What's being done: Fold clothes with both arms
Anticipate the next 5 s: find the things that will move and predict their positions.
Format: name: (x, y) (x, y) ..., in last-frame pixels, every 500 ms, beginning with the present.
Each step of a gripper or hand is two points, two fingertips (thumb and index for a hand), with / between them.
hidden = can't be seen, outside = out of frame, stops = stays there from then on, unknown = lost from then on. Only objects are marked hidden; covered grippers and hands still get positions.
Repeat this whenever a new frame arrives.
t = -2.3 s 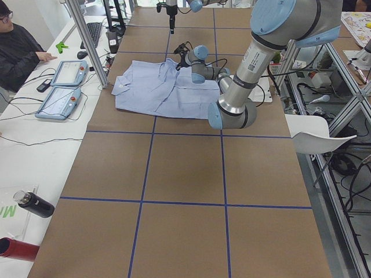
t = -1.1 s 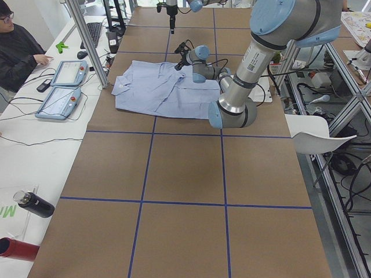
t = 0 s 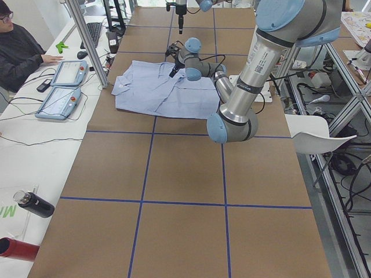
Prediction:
robot's left gripper: (171, 76)/(178, 67) (171, 91)/(178, 80) (175, 105)/(181, 94) (177, 106)/(183, 94) (177, 104)/(183, 93) (178, 100)/(183, 88) stops
robot's right gripper: (181, 34)/(181, 30) (187, 40)/(187, 37) (192, 47)/(192, 43) (198, 55)/(197, 50) (202, 59)/(201, 54) (205, 62)/(204, 56) (208, 65)/(207, 59) (210, 67)/(209, 61) (210, 67)/(209, 62) stops

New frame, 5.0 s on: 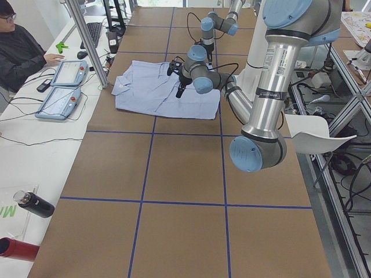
person's hand: (59, 55)/(64, 57) (53, 56)/(60, 58) (52, 56)/(59, 58) (53, 56)/(60, 57) (53, 56)/(60, 57) (51, 56)/(58, 58) (49, 56)/(56, 58) (52, 56)/(59, 58) stops
robot's left gripper: (177, 97)/(183, 85) (181, 103)/(185, 91) (199, 114)/(199, 102) (205, 120)/(205, 111) (208, 121)/(208, 114) (211, 120)/(211, 114) stops
robot's right gripper: (211, 65)/(210, 65) (211, 64)/(211, 63) (210, 61)/(210, 61) (210, 59)/(210, 59) stops

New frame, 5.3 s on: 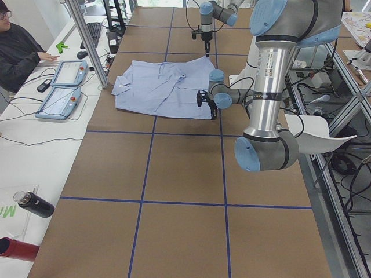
light blue shirt: (167, 89) (167, 89) (167, 89) (170, 89) (174, 88) (178, 88) (176, 89) (173, 91) (169, 91) (165, 90) (163, 91)
robot's left gripper: (213, 120)/(212, 117) (213, 120)/(212, 117) (213, 119)/(213, 118) (214, 117)/(214, 117) (222, 110)/(222, 110) (232, 104)/(232, 104) (231, 99)/(231, 99) (217, 98)/(217, 98) (203, 100)/(203, 100) (194, 100)/(194, 100) (184, 100)/(184, 100)
robot's right gripper: (208, 57)/(208, 57) (208, 57)/(208, 57) (208, 57)/(208, 57) (207, 57)/(207, 57) (209, 53)/(209, 53) (215, 50)/(215, 50) (213, 52)/(213, 52) (202, 52)/(202, 52) (190, 50)/(190, 50) (179, 45)/(179, 45) (172, 44)/(172, 43)

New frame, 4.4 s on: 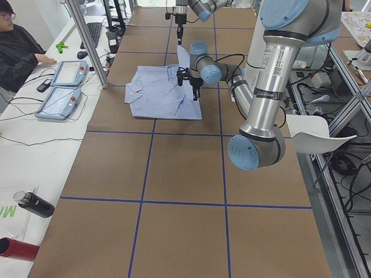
light blue shirt: (166, 90) (163, 91) (160, 91) (159, 91) stops
robot's left gripper: (195, 100)/(195, 100) (185, 100)/(185, 100) (175, 99)/(175, 99) (162, 98)/(162, 98) (153, 102)/(153, 102) (148, 105)/(148, 105) (144, 111)/(144, 111) stops
robot's right gripper: (180, 45)/(180, 45) (172, 44)/(172, 44) (165, 42)/(165, 42) (155, 44)/(155, 44) (148, 48)/(149, 48) (145, 50)/(145, 50) (144, 51)/(144, 51) (144, 52)/(144, 52) (144, 52)/(144, 52) (142, 53)/(142, 52) (143, 56)/(144, 56)

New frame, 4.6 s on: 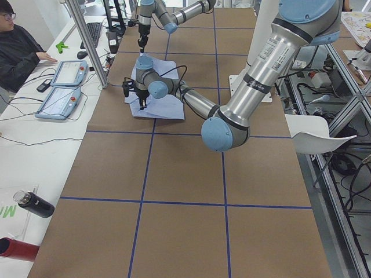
light blue shirt: (156, 90) (156, 90) (156, 91) (156, 92) (156, 93) (157, 93) (157, 94) (157, 94) (157, 94) (159, 91) (164, 85)
robot's left gripper: (142, 109)/(142, 109) (141, 112)/(141, 111) (141, 114)/(141, 114) (140, 115)/(139, 108) (138, 114)/(136, 102) (139, 110)/(137, 98) stops
robot's right gripper: (142, 53)/(143, 53) (144, 56)/(144, 56) (145, 57)/(145, 57) (143, 58)/(146, 56) (147, 58)/(151, 54) (160, 60)/(163, 56) (171, 65)/(174, 60) (173, 67)/(175, 62) (173, 68)/(175, 63) (174, 66)/(174, 66) (181, 58)/(181, 58)

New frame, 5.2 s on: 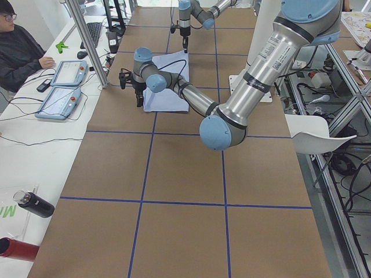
light blue shirt: (165, 83) (177, 77) (189, 72) (196, 69) stops
person's hand: (51, 58)/(55, 63) (50, 58)/(54, 62) (50, 57)/(53, 62) (49, 57)/(52, 61) (47, 57)/(50, 62) stops
robot's left gripper: (139, 107)/(137, 94) (139, 105)/(138, 92) (141, 104)/(139, 91) (149, 102)/(148, 90) (178, 96)/(175, 84) (199, 94)/(195, 83) (200, 98)/(196, 87) (200, 99)/(196, 90) (199, 99)/(195, 91) (198, 96)/(197, 93) (197, 94)/(197, 93)
robot's right gripper: (186, 53)/(186, 53) (207, 43)/(207, 43) (223, 44)/(223, 44) (226, 44)/(226, 43) (211, 41)/(212, 38) (201, 38)/(203, 36) (200, 38)/(201, 36) stops

